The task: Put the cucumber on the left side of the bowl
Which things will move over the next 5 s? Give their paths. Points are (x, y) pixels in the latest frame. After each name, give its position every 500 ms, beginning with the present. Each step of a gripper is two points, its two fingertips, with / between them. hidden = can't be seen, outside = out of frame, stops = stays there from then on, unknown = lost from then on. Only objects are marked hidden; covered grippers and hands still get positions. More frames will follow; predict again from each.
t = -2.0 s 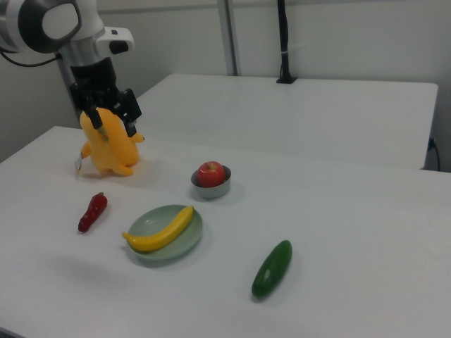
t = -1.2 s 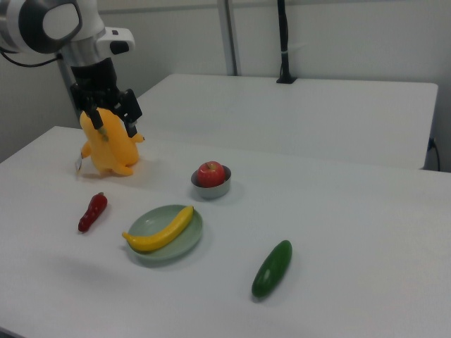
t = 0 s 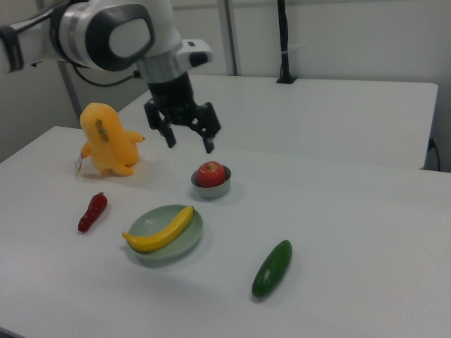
green cucumber: (272, 269) (272, 269) (272, 269) (272, 269) (272, 269) (272, 267) (259, 244) (246, 221) (223, 194) (173, 165) (143, 167)
gripper: (211, 151)/(176, 146) (262, 187)/(225, 181) (283, 231)/(247, 223) (292, 261)/(256, 252) (295, 271)/(260, 262) (285, 277)/(264, 271) (282, 273)/(264, 266) (271, 247)/(253, 240) (236, 201)/(218, 195) (178, 164)/(161, 158) (132, 159)/(116, 154)

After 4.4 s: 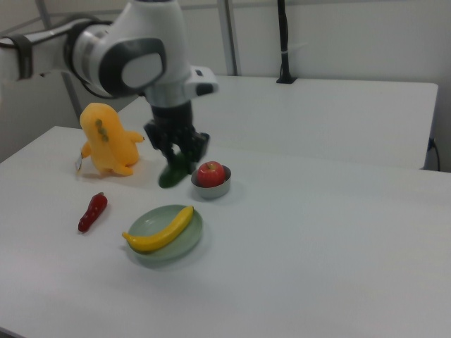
green cucumber: (182, 165) (152, 167) (122, 168) (117, 178) (123, 191) (125, 200) (132, 199) (154, 182) (169, 175) (179, 175) (180, 177)
gripper: (194, 172)/(176, 167) (141, 157)/(125, 152) (124, 168)/(108, 164) (124, 189)/(109, 185) (127, 200)/(113, 195) (134, 208)/(120, 206) (136, 205)/(122, 203) (158, 185)/(144, 183) (182, 175)/(169, 174) (188, 180)/(175, 178) (190, 179)/(172, 178)

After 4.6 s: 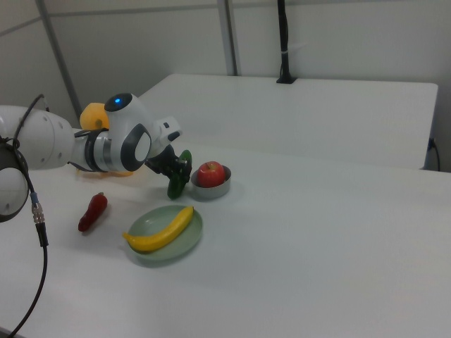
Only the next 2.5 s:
gripper: (188, 179)/(175, 178) (191, 179)/(170, 177) (191, 169)/(166, 168) (174, 159)/(148, 156) (138, 133)/(114, 125) (123, 138)/(97, 127)

